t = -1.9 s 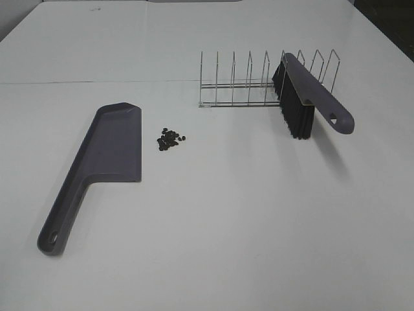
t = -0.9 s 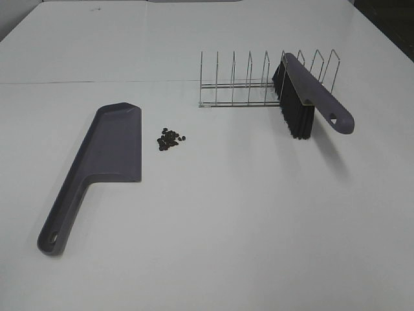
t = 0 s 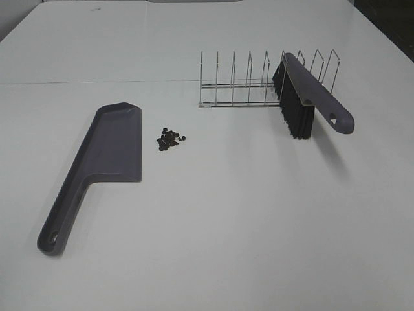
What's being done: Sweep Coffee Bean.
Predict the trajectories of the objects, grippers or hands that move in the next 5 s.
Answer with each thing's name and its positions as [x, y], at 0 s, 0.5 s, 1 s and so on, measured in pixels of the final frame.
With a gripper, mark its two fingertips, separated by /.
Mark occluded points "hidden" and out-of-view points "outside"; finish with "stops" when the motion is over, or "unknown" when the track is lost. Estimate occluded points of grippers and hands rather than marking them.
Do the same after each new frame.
left gripper: outside outside outside outside outside outside outside outside [6, 191]/[48, 182] [24, 210]/[74, 204] [42, 215]/[80, 213]

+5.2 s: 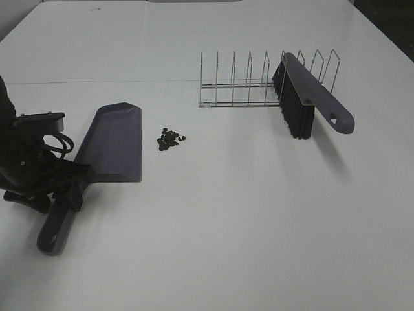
gray dustpan: [97, 166] [92, 164] [89, 147] stops
left gripper: [47, 213]/[78, 211] [50, 209]/[72, 210] [47, 195]/[70, 195] stops
right gripper: outside outside outside outside outside outside [341, 10]/[382, 9] [304, 38]/[342, 37] [291, 75]/[323, 74] [291, 88]/[314, 86] [293, 89]/[310, 85]

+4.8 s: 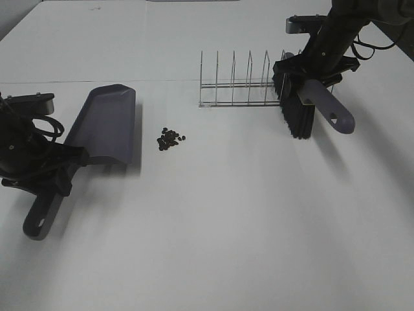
gray dustpan: [87, 149] [87, 149] [87, 149] [87, 149] [87, 149] [86, 150] [82, 165] [95, 173] [96, 170] stops
gray brush with black bristles: [308, 97] [317, 83] [323, 63] [334, 25] [343, 6] [310, 75] [302, 93] [300, 94] [289, 100] [251, 135] [214, 149]
left gripper: [44, 195]/[67, 196] [44, 195]/[67, 196] [44, 195]/[67, 196] [44, 195]/[67, 196] [44, 195]/[67, 196] [40, 196]/[63, 197] [36, 210]/[59, 211] [49, 219]/[72, 221] [51, 216]/[74, 218] [52, 216]/[75, 218] [55, 215]/[77, 217]
right gripper: [290, 96]/[309, 93] [296, 78]/[313, 74] [300, 55]/[317, 51] [310, 16]/[327, 11] outside [267, 86]/[287, 80] [265, 88]/[285, 81] [258, 87]/[279, 82] [254, 92]/[274, 86] [223, 124]/[241, 120] [187, 134]/[206, 131]

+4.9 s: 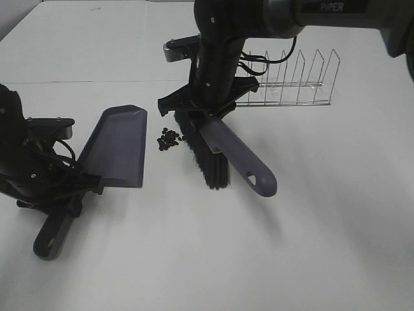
gray brush with black bristles: [220, 148] [179, 154] [179, 134] [228, 101] [277, 67] [321, 51] [343, 105] [340, 106] [336, 108] [333, 108] [327, 99]
dark coffee beans: [169, 139] [140, 141] [101, 163] stops
right gripper: [195, 133]/[213, 130] [144, 141]/[162, 137] [143, 122]/[164, 117] [194, 88]/[215, 83] [246, 54]/[266, 49] [291, 39]/[311, 33] [313, 97]/[334, 91] [311, 97]/[331, 91] [310, 97]/[329, 92] [308, 96]/[326, 92] [303, 88]/[321, 84]

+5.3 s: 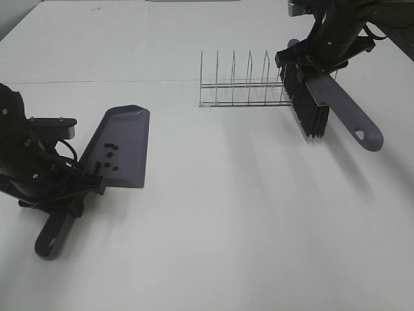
gray dustpan: [101, 169] [101, 169] [101, 169] [101, 169] [101, 169] [101, 169] [101, 169] [113, 167] [128, 165] [144, 163] [146, 164]
gray brush with black bristles: [324, 95] [319, 85] [315, 92] [314, 96] [300, 99] stops
dark coffee beans: [101, 163] [101, 163] [101, 163] [101, 163] [101, 163] [101, 163] [101, 163] [111, 162] [125, 162] [140, 162] [141, 163]
left gripper: [56, 215]/[78, 217] [56, 215]/[78, 217] [56, 215]/[78, 217] [56, 215]/[78, 217] [56, 215]/[78, 217] [56, 215]/[78, 217] [56, 215]/[78, 217] [69, 213]/[91, 215] [86, 211]/[108, 212] [104, 208]/[126, 209] [92, 198]/[142, 196]
right gripper: [300, 84]/[318, 80] [297, 72]/[316, 70] [296, 79]/[314, 76] [296, 82]/[315, 79] [297, 70]/[334, 65] [306, 65]/[349, 58] [334, 47]/[384, 40] outside outside outside outside

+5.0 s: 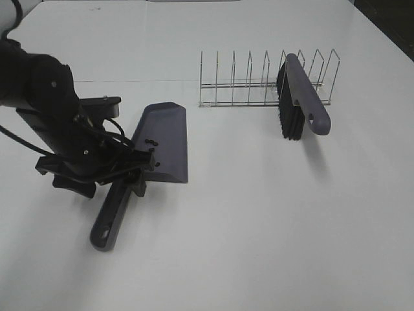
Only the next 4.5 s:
left gripper: [92, 198]/[142, 196] [0, 136]/[65, 144] outside outside outside outside outside outside outside outside

